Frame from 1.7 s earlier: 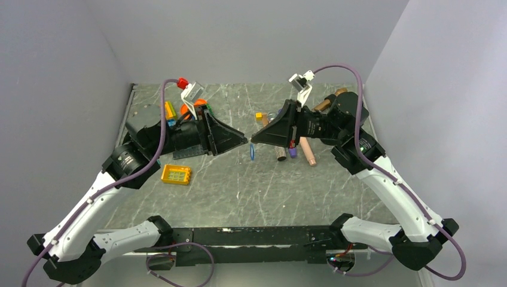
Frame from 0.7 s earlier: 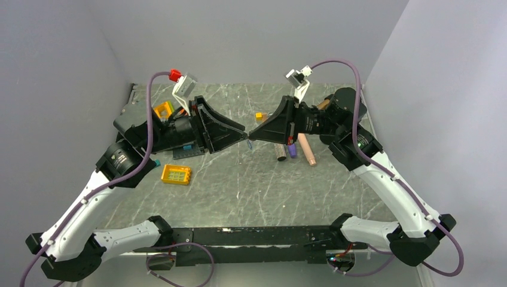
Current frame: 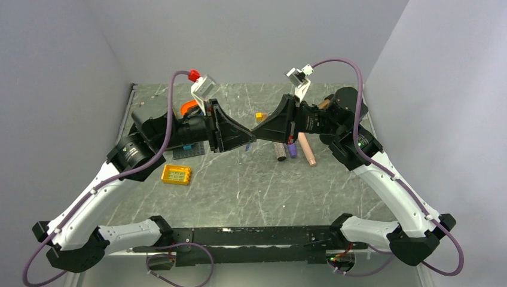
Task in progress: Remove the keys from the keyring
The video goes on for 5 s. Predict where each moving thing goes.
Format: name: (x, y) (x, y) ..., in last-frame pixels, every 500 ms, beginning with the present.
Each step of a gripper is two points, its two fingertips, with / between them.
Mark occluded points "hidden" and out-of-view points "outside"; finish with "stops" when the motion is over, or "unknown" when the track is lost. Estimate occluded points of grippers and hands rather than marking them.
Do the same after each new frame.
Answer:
blue key tag: (248, 146) (250, 149) (251, 150) (251, 149) (253, 148) (254, 148) (254, 152) (255, 150) (257, 134) (258, 118) (258, 128)
robot's left gripper: (254, 134)/(256, 137) (256, 137)/(256, 138) (253, 136)/(256, 141) (249, 140)/(251, 146) (249, 140)/(251, 142) (248, 138)/(248, 138) (248, 142)/(248, 142) (250, 146)/(250, 146) (248, 125)/(248, 125) (250, 110)/(250, 110) (239, 110)/(253, 124)
robot's right gripper: (249, 132)/(249, 132) (251, 133)/(251, 133) (250, 134)/(250, 134) (250, 133)/(250, 133) (249, 133)/(249, 133) (248, 133)/(248, 133) (249, 138)/(249, 138) (251, 141)/(251, 141) (248, 119)/(248, 119) (249, 104)/(249, 104) (253, 121)/(253, 121)

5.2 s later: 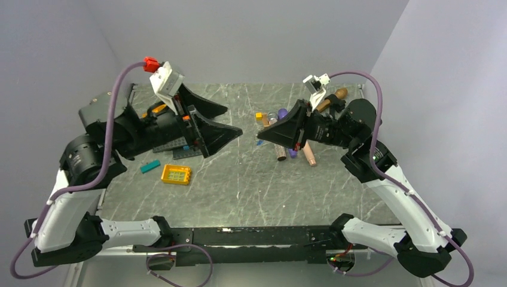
blue key tag: (260, 142) (258, 164) (258, 155) (256, 151) (255, 153) (252, 148) (245, 131) (239, 114) (234, 103) (237, 113) (238, 142)
small silver key: hidden hidden hidden hidden hidden hidden hidden hidden (234, 86) (236, 100) (237, 131)
robot's left gripper: (227, 109)/(242, 129) (239, 126)/(245, 140) (245, 130)/(247, 138) (252, 138)/(253, 144) (253, 140)/(253, 142) (252, 138)/(252, 138) (245, 116)/(245, 116) (240, 100)/(240, 100) (234, 89)/(234, 89) (235, 96)/(237, 97) (215, 119)/(231, 132)
robot's right gripper: (258, 133)/(258, 133) (259, 147)/(259, 147) (258, 144)/(258, 144) (256, 139)/(256, 139) (254, 137)/(254, 137) (252, 133)/(252, 133) (245, 111)/(245, 111) (239, 97)/(239, 97) (233, 87)/(233, 87) (237, 95)/(237, 95) (236, 133)/(236, 133)

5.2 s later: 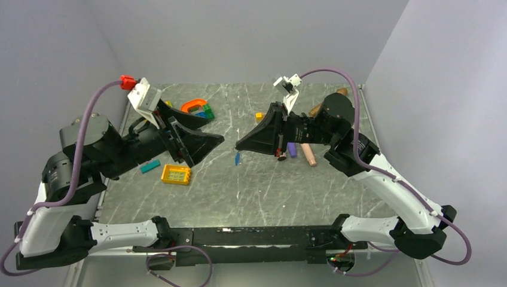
blue key tag: (237, 159) (240, 159) (244, 157) (246, 158) (248, 158) (249, 159) (247, 157) (251, 160) (251, 153) (245, 131) (236, 118)
small silver key: (237, 147) (240, 150) (244, 148) hidden hidden hidden hidden hidden hidden hidden (232, 101)
robot's left gripper: (209, 120)/(225, 136) (234, 133)/(242, 147) (238, 144)/(242, 154) (245, 144)/(248, 151) (251, 148)/(252, 152) (251, 149)/(252, 152) (250, 145)/(254, 157) (249, 149)/(249, 149) (249, 144)/(249, 144) (242, 116)/(242, 116) (234, 101)/(234, 101)
robot's right gripper: (236, 144)/(236, 144) (239, 147)/(239, 147) (245, 145)/(245, 144) (245, 145)/(245, 145) (247, 143)/(247, 143) (248, 143)/(248, 143) (248, 143)/(248, 143) (249, 142)/(249, 142) (248, 138)/(248, 138) (240, 110)/(240, 110) (234, 96)/(234, 96)

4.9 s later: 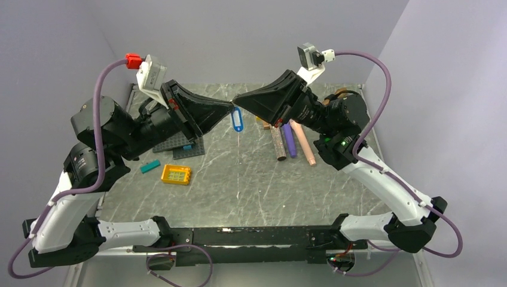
blue key tag: (237, 119) (235, 115) (238, 99) (231, 99) (232, 131) (234, 148) stops
small silver key: (233, 101) (231, 98) (234, 85) (231, 83) (230, 119) (231, 136) (232, 139) (232, 139) (233, 137) (234, 135) hidden
robot's left gripper: (235, 103)/(235, 103) (232, 100)/(232, 100) (234, 87)/(234, 87) (226, 81)/(229, 83) (192, 108)/(202, 120) (222, 126)/(229, 140) (229, 137)/(230, 143) (229, 139)/(231, 144) (232, 139)/(232, 142) (232, 135)/(234, 145) (222, 123)/(230, 136)
robot's right gripper: (234, 99)/(234, 99) (232, 95)/(232, 95) (235, 83)/(235, 83) (230, 81)/(230, 81) (231, 116)/(231, 116) (232, 132)/(232, 132) stops

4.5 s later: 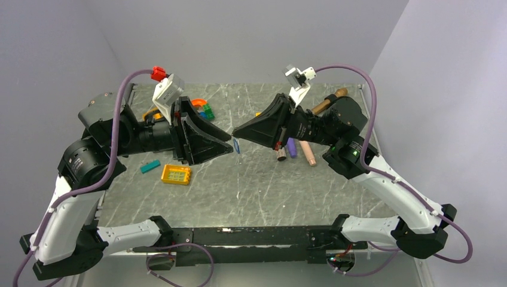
blue key tag: (237, 146) (234, 147) (232, 148) (234, 146) (236, 143) (234, 142) (227, 144) (216, 190) (215, 203) stops
robot's left gripper: (232, 135)/(234, 145) (222, 123)/(230, 136) (230, 134)/(234, 143) (233, 138)/(233, 138) (230, 136)/(230, 136) (229, 135)/(229, 135) (226, 136)/(226, 136) (207, 132)/(209, 136) (193, 128)/(207, 139) (184, 164)/(206, 165) (178, 176)/(201, 174)
robot's right gripper: (234, 132)/(234, 131) (231, 134)/(231, 133) (228, 133)/(228, 133) (228, 132)/(228, 132) (228, 135)/(227, 129) (227, 132)/(227, 129) (226, 130)/(226, 130) (228, 133)/(228, 133) (233, 132)/(233, 132) (255, 148)/(255, 148) (253, 171)/(253, 171)

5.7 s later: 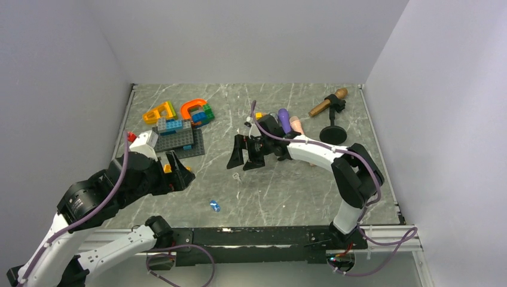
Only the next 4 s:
robot's left gripper: (170, 179)/(194, 175) (180, 174)/(204, 171) (188, 165)/(213, 164) (179, 150)/(205, 150) (157, 140)/(185, 138) (144, 152)/(168, 145) (148, 158)/(172, 153) (151, 154)/(175, 150) (152, 153)/(176, 150)
robot's right gripper: (228, 167)/(243, 169) (241, 163)/(258, 161) (265, 159)/(284, 158) (288, 152)/(308, 156) (299, 162)/(318, 168) stops

